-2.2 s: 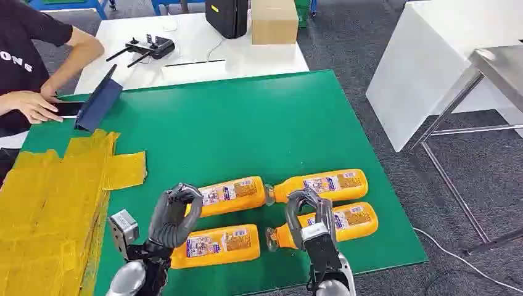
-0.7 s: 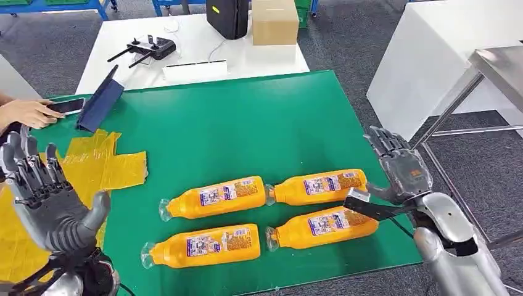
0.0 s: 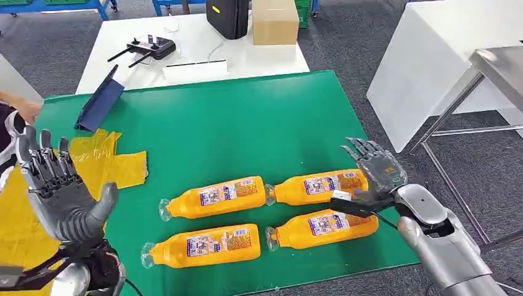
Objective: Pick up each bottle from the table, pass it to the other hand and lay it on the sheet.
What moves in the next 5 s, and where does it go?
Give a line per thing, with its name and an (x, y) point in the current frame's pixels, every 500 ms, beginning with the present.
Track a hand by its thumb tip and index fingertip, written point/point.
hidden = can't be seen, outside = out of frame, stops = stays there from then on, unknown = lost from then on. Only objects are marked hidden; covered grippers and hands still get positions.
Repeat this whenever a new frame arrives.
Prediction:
orange detergent bottle: (320, 187) (320, 187) (318, 184) (317, 181) (315, 178) (318, 169) (329, 141) (304, 146) (251, 156) (206, 159) (197, 163)
left robot hand: (110, 185)/(64, 139) (114, 182)/(70, 139) (111, 180)/(69, 138) (108, 179)/(67, 138) (108, 178)/(70, 137) (118, 177)/(77, 138) (175, 187)/(138, 141) (208, 193)/(181, 142) (216, 193)/(189, 144) (221, 191)/(192, 145) (216, 186)/(197, 134)
right robot hand: (351, 193)/(342, 146) (337, 196)/(324, 152) (331, 194)/(318, 155) (325, 192)/(313, 157) (320, 188)/(310, 164) (325, 181)/(317, 155) (318, 161)/(339, 141) (283, 167)/(319, 152) (243, 181)/(269, 157) (214, 191)/(227, 156) (209, 193)/(219, 157)
person's right hand: outside (17, 141)/(14, 159) (15, 152)/(9, 166) (13, 163)/(5, 173) (13, 165)/(4, 174) (14, 165)/(4, 174) outside outside outside outside outside

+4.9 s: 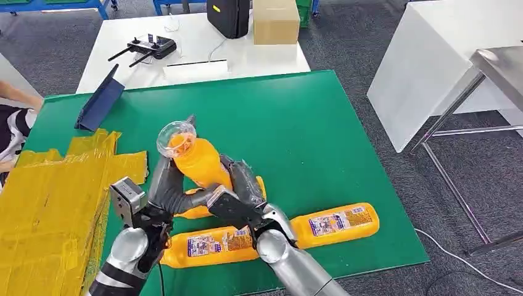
orange detergent bottle: (199, 163) (192, 162) (170, 154) (117, 153) (62, 181) (58, 188) (68, 191) (73, 192) stops
left robot hand: (218, 188)/(195, 135) (212, 180)/(202, 135) (193, 168)/(176, 132) (147, 158)/(123, 129) (101, 174)/(93, 152) (100, 172)/(90, 147) (111, 166)/(94, 134) (118, 163)/(96, 126) outside outside outside
right robot hand: (211, 192)/(221, 157) (204, 194)/(214, 158) (220, 192)/(237, 149) (257, 193)/(284, 139) (289, 205)/(313, 150) (300, 218)/(316, 163) (307, 230)/(313, 177) (331, 250)/(327, 198) (357, 260)/(348, 210) (351, 247)/(341, 200) (346, 246)/(336, 201)

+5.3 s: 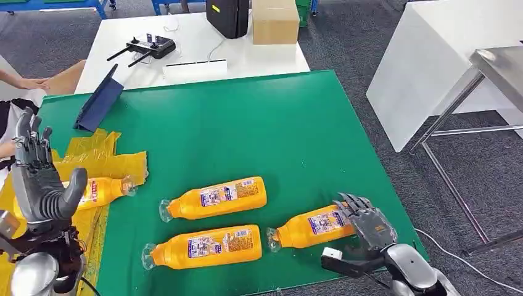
orange detergent bottle: (73, 195) (74, 197) (75, 198) (75, 202) (21, 160) (16, 137) (23, 123) stops
orange detergent bottle: (324, 225) (320, 217) (317, 209) (318, 207) (312, 202) (299, 178) (299, 174) (297, 168) (238, 169) (202, 168) (208, 162)
black smartphone: hidden hidden (55, 83) (69, 84) (84, 80) stops
left robot hand: (81, 170)/(48, 129) (98, 168)/(60, 130) (116, 166)/(73, 130) (121, 168)/(78, 131) (131, 177)/(88, 143) (152, 183)/(114, 145) (155, 183)/(116, 144) (161, 182)/(120, 143) (174, 176)/(145, 132) (182, 172)/(161, 126) (185, 170)/(165, 125)
right robot hand: (343, 246)/(333, 201) (340, 233)/(333, 194) (337, 219)/(332, 186) (340, 221)/(337, 188) (340, 221)/(337, 188) (320, 205)/(325, 174) (316, 204)/(324, 172) (309, 201)/(323, 168) (255, 201)/(264, 161) (222, 200)/(228, 156) (225, 195)/(233, 150)
person's left hand: (46, 80)/(47, 87) (49, 79)/(43, 89) (52, 78)/(40, 92) (67, 78)/(55, 89) (73, 76)/(67, 88) (83, 74)/(72, 89) (83, 70)/(74, 80) (83, 70)/(75, 77) stops
person's right hand: (18, 142)/(16, 151) (22, 153)/(18, 165) (27, 163)/(20, 178) (38, 180)/(42, 206) (21, 149)/(41, 165) (20, 136)/(43, 145) (16, 134)/(44, 138) outside outside (73, 78)/(82, 82) (72, 76)/(81, 80)

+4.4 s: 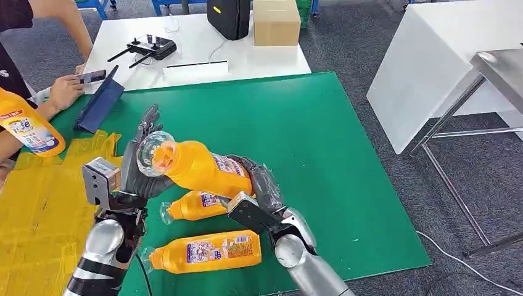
orange detergent bottle: (202, 169) (205, 164) (221, 153) (226, 151) (225, 150) (225, 150) (189, 165) (166, 172) (162, 171) (136, 148) (128, 137)
left robot hand: (181, 172)/(160, 126) (183, 171)/(164, 125) (194, 168)/(170, 125) (192, 171)/(175, 124) (197, 189)/(186, 142) (201, 197)/(191, 150) (201, 196)/(194, 145) (195, 193)/(192, 144) (190, 189)/(190, 152) (172, 158)/(164, 139) (166, 145)/(147, 127)
right robot hand: (222, 200)/(227, 156) (221, 197)/(230, 153) (239, 185)/(247, 141) (243, 183)/(251, 139) (242, 182)/(250, 138) (241, 182)/(249, 138) (215, 197)/(218, 150) (200, 204)/(198, 158) (197, 204)/(197, 159) (204, 189)/(223, 136) (220, 178)/(238, 124)

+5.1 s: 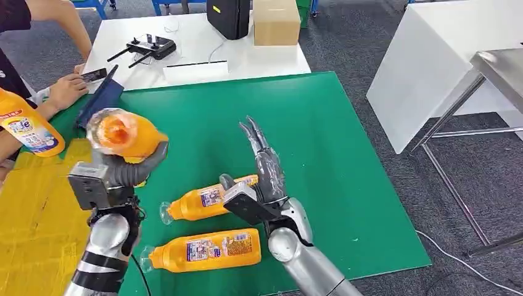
orange detergent bottle: (25, 121) (25, 121) (25, 121) (25, 121) (25, 121) (39, 87) (47, 82) (51, 79) stops
orange detergent bottle: (128, 137) (86, 132) (92, 166) (102, 165) (101, 170) (102, 164) (102, 167) (90, 156) (59, 123) (28, 91) (26, 88)
orange detergent bottle: (216, 198) (216, 198) (216, 198) (216, 198) (216, 198) (216, 198) (216, 198) (216, 198) (218, 197) (219, 197) (234, 177)
left robot hand: (166, 144)/(145, 125) (114, 139)/(96, 107) (114, 167)/(107, 141) (119, 167)/(114, 142) (119, 169)/(113, 141) (151, 141)/(117, 105) (168, 136)/(138, 104) (179, 133)/(153, 105) (184, 134)/(159, 106) (189, 135)/(165, 108) (193, 145)/(174, 116)
right robot hand: (223, 177)/(240, 123) (234, 171)/(264, 106) (240, 170)/(267, 109) (242, 170)/(268, 110) (243, 172)/(266, 113) (235, 190)/(246, 137) (225, 204)/(224, 160) (221, 212)/(213, 175) (226, 210)/(222, 178) (232, 209)/(230, 180) (241, 196)/(250, 169)
person's right hand: (74, 77)/(84, 80) (74, 77)/(86, 77) (24, 65)/(36, 53) (10, 65)/(8, 48) outside (11, 54)/(20, 47) (24, 59)/(33, 41) (29, 63)/(40, 42) (23, 66)/(37, 55) (18, 69)/(35, 68) (36, 70)/(51, 72)

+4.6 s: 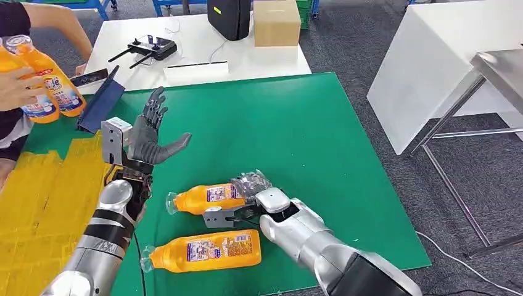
orange detergent bottle: (22, 84) (27, 89) (32, 94) stops
orange detergent bottle: (219, 197) (238, 172) (256, 147) (222, 147) (173, 150) (154, 148) (158, 149) (161, 150) (145, 146) (127, 166) (128, 157)
left robot hand: (190, 135)/(167, 109) (194, 148)/(176, 118) (199, 161)/(186, 128) (206, 168)/(202, 128) (201, 172)/(205, 127) (192, 174)/(199, 131) (194, 174)/(201, 142) (191, 171)/(191, 141) (158, 158)/(145, 131) (135, 172)/(126, 146) (131, 172)/(117, 144)
right robot hand: (233, 209)/(232, 181) (242, 193)/(255, 166) (252, 178)/(277, 151) (230, 181)/(247, 143) (200, 186)/(210, 140) (188, 185)/(200, 139) (188, 187)/(201, 143) (195, 188)/(209, 144) (221, 194)/(247, 138) (237, 201)/(259, 142) (231, 221)/(237, 163)
person's right hand: (16, 70)/(34, 70) (41, 70)/(56, 72) (65, 70)/(77, 74) outside outside outside outside outside outside outside outside

